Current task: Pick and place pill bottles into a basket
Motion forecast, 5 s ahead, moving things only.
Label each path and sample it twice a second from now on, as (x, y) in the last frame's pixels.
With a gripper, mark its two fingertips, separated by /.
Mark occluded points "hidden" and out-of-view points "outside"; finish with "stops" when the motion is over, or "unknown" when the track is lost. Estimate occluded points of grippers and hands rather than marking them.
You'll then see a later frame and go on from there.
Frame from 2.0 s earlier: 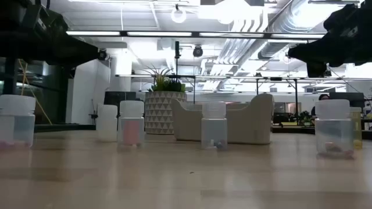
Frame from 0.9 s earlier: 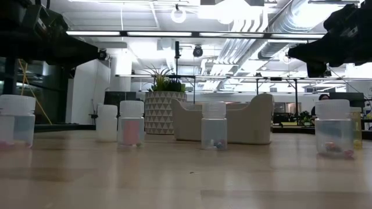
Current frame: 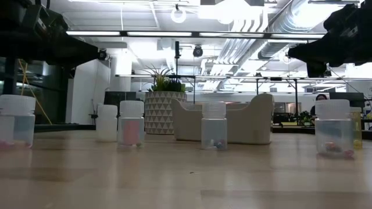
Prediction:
robot's right gripper: (289, 54)/(288, 55) (289, 54)/(288, 54) (289, 54)/(288, 55) (284, 58)/(284, 58) (285, 41)/(285, 41) (285, 16)/(283, 24) (282, 26)/(283, 40) (328, 40)/(317, 54) (340, 83)/(327, 86) (358, 98)/(342, 100) (341, 99)/(327, 98)

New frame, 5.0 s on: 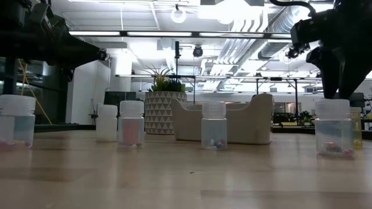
yellow pill bottle: (352, 128) (352, 128) (352, 128) (352, 128) (352, 128) (306, 98) (260, 68) (251, 94) hidden hidden hidden
robot's right gripper: (341, 99)/(327, 98) (346, 114)/(333, 112) (355, 125)/(342, 123) (355, 125)/(344, 123) (355, 124)/(348, 124) (320, 100)/(316, 102) (254, 51)/(254, 55) (251, 100)/(251, 101) (252, 111)/(253, 112) (251, 114)/(251, 114) (229, 90)/(231, 93)

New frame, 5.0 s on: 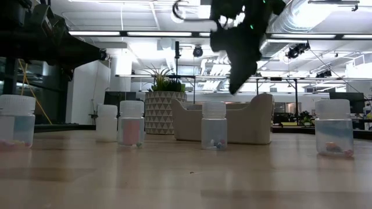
large clear pill bottle: (334, 128) (334, 128) (334, 128) (334, 128) (334, 128) (292, 110) (250, 92) (234, 93) (235, 106) (236, 120) (236, 122)
robot's right gripper: (229, 90)/(231, 93) (268, 63)/(261, 70) (326, 74)/(307, 83) (348, 112)/(321, 116) (336, 114)/(313, 117) (327, 112)/(316, 115) (220, 46)/(220, 52) (235, 93)/(236, 95) (233, 114)/(235, 115) (218, 75)/(221, 81) (202, 61)/(195, 71)

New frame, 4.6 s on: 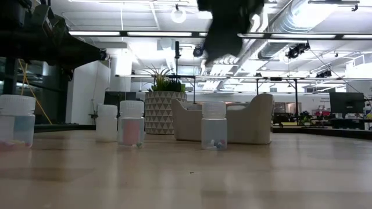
small clear pill bottle: (214, 126) (214, 126) (214, 126) (211, 119) (196, 86) (208, 114) (212, 122) stops
robot's left gripper: (100, 58)/(99, 50) (100, 58)/(99, 51) (100, 58)/(99, 51) (100, 58)/(99, 51) (100, 58)/(99, 51) (100, 58)/(99, 50) (100, 58)/(99, 51) (100, 58)/(99, 50) (100, 58)/(99, 50) (101, 41)/(99, 32) (103, 2)/outside
robot's right gripper: (201, 53)/(204, 64) (204, 74)/(197, 81) (214, 115)/(205, 117) (211, 117)/(207, 118) (175, 60)/(177, 61) (207, 115)/(208, 116) (203, 111)/(205, 114) (213, 23)/(214, 30) (284, 23)/(284, 23) (288, 45)/(288, 45) (288, 47)/(288, 47)

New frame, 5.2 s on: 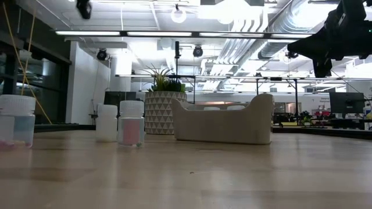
white pill bottle: (107, 123) (107, 123) (107, 123) (107, 123) (107, 123) (120, 116) (151, 98) (183, 81) (201, 94) (198, 114) (198, 117)
robot's left gripper: outside (134, 14)/outside (129, 80)/(126, 60) (119, 102)/(111, 93) (118, 116)/(109, 113) (118, 121)/(111, 120) (138, 98)/(135, 95) (195, 42)/(200, 38) (202, 88)/(207, 87) (200, 105)/(205, 105) (199, 104)/(205, 105)
robot's right gripper: (288, 47)/(288, 47) (288, 47)/(288, 47) (288, 48)/(288, 48) (288, 51)/(288, 51) (287, 53)/(287, 53) (287, 53)/(287, 53) (287, 53)/(287, 53) (288, 57)/(288, 57) (288, 60)/(288, 60) stops

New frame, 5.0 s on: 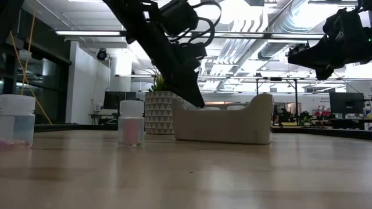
pill bottle with pink label: (131, 124) (131, 124) (131, 124) (131, 124) (133, 123) (139, 122) (185, 85) (200, 84) (196, 108) (194, 122) (194, 122)
robot's left gripper: (199, 104)/(205, 105) (187, 79)/(188, 69) (154, 75)/(144, 65) (150, 100)/(135, 92) (146, 124)/(132, 123) (153, 119)/(146, 119) (211, 56)/(215, 51) (197, 87)/(198, 83) (192, 99)/(194, 97) (192, 77)/(193, 72) (105, 70)/(99, 58)

